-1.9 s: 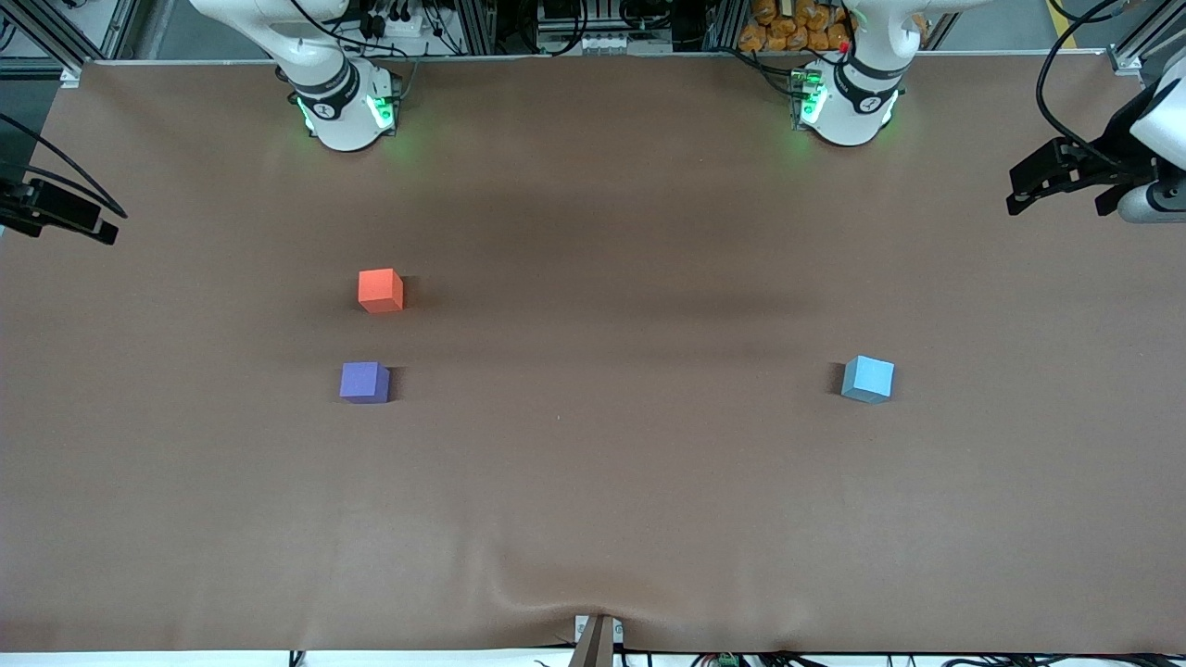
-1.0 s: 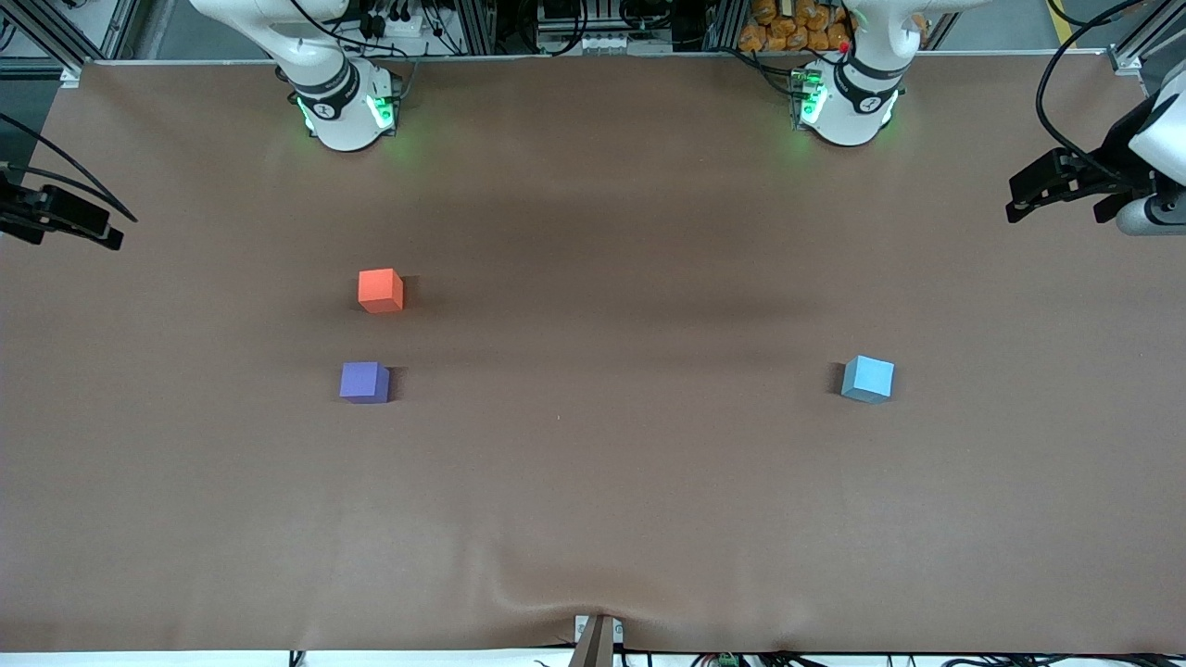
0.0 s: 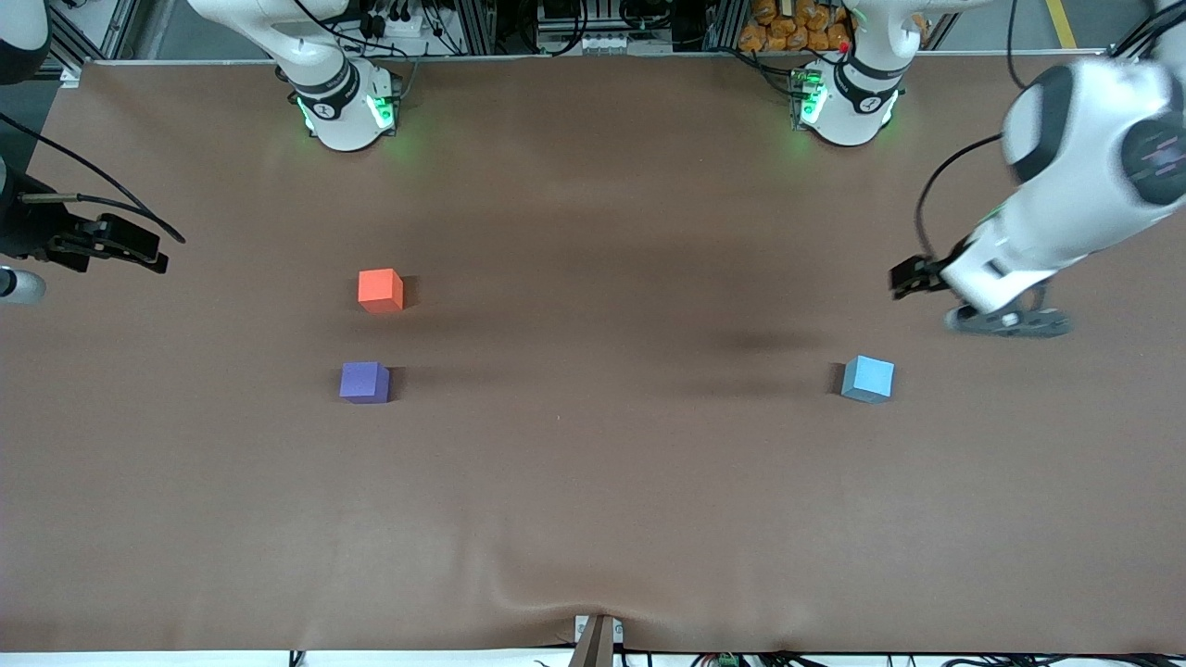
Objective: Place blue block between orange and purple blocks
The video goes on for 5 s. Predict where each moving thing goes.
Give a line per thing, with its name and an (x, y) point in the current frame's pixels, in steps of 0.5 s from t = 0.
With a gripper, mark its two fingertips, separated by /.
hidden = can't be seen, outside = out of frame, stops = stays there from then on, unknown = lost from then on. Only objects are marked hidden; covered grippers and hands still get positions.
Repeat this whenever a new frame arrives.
light blue block: (867, 378) (867, 378) (865, 380) (864, 380) (803, 385) (658, 363) (565, 342) (542, 332) stops
robot's left gripper: (899, 294)/(962, 298) (843, 351)/(894, 357) (852, 369)/(903, 377) (849, 372)/(894, 380) (793, 377)/(824, 387) (617, 351)/(647, 358) (537, 330)/(565, 333) (520, 320)/(558, 323) (559, 299)/(614, 300) (698, 293)/(765, 284) (856, 267)/(932, 258)
robot's right gripper: (91, 266)/(164, 266) (93, 266)/(166, 267) (103, 267)/(176, 267) (109, 269)/(181, 269) (111, 272)/(183, 271) (110, 273)/(182, 272) (116, 279)/(187, 279) (201, 307)/(267, 302) (365, 344)/(421, 341) (464, 321)/(518, 323) (503, 329)/(553, 331)

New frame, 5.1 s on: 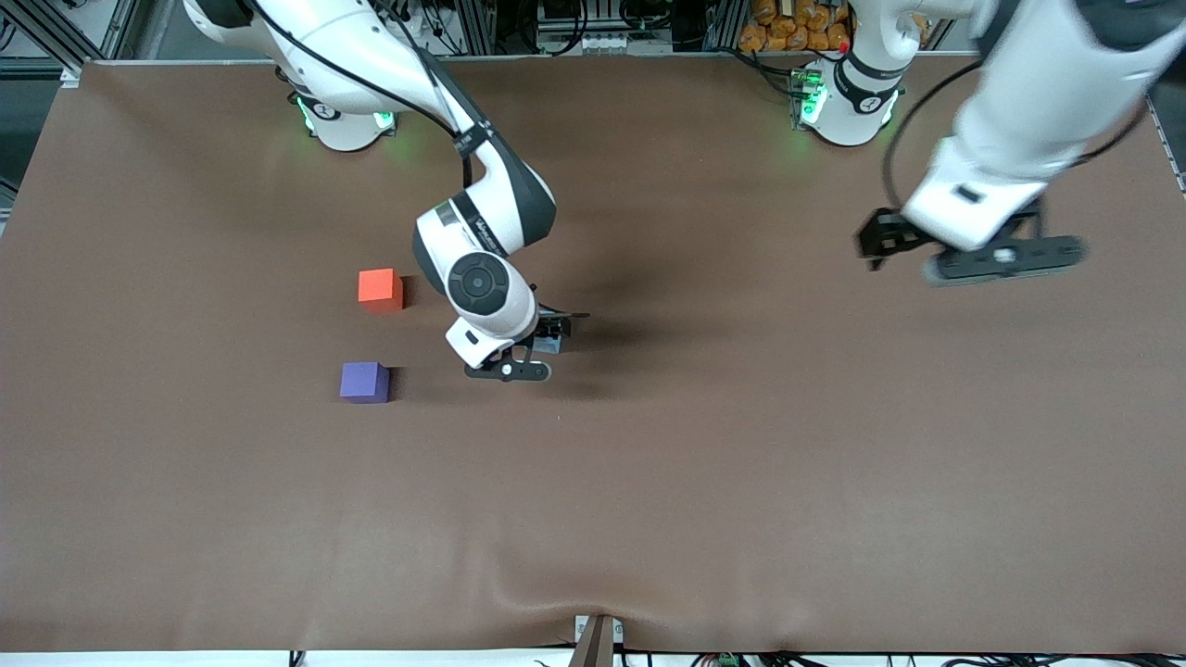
light blue block: (541, 332) (530, 335) (520, 339) (507, 343) (414, 335) (351, 330) (366, 334) stops
robot's left gripper: (872, 265)/(949, 256) (981, 259)/(1057, 252) (1002, 267)/(1076, 259) (1002, 267)/(1077, 260) (999, 267)/(1074, 260) stops
robot's right gripper: (504, 331)/(554, 332) (512, 335)/(560, 336) (516, 334)/(555, 335) (483, 345)/(514, 349) (325, 339)/(356, 339) (336, 336)/(365, 333) (350, 343)/(379, 339) stops

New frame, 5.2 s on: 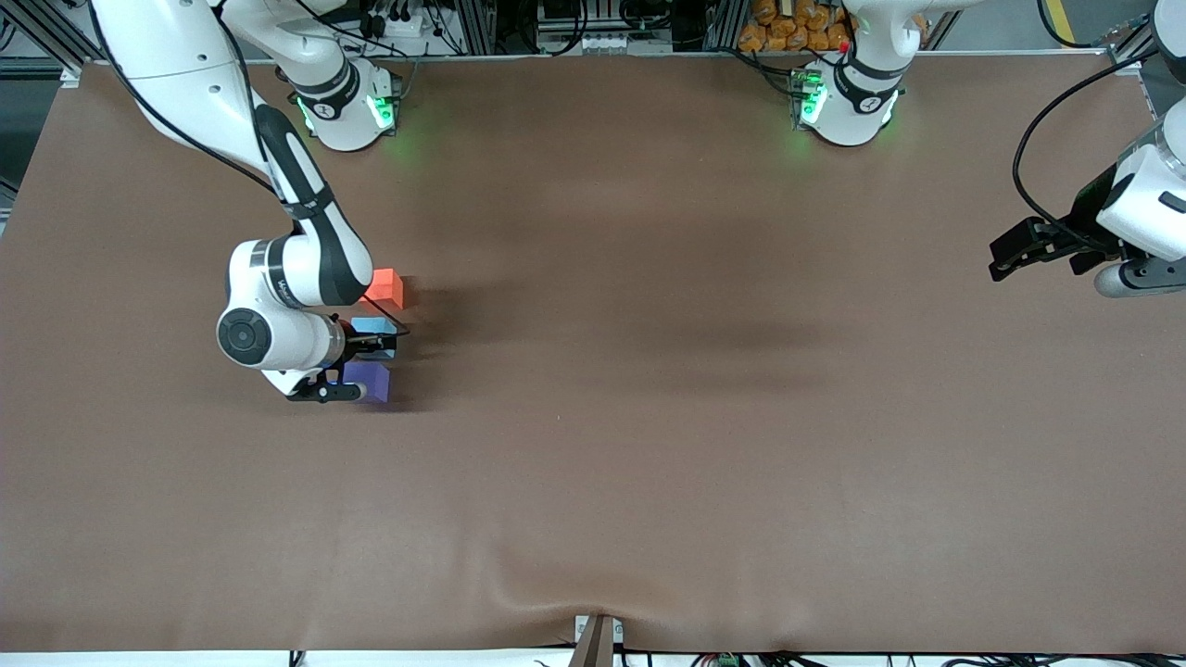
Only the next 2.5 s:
robot's left gripper: (996, 275)/(1070, 269) (995, 276)/(1069, 270) (993, 280)/(1067, 273) (997, 275)/(1072, 268) (1008, 250)/(1085, 243) (1027, 215)/(1109, 207)
robot's right gripper: (349, 344)/(388, 343) (322, 344)/(371, 343) (199, 316)/(253, 320) (72, 246)/(144, 250) (15, 239)/(91, 238) (21, 241)/(99, 238)

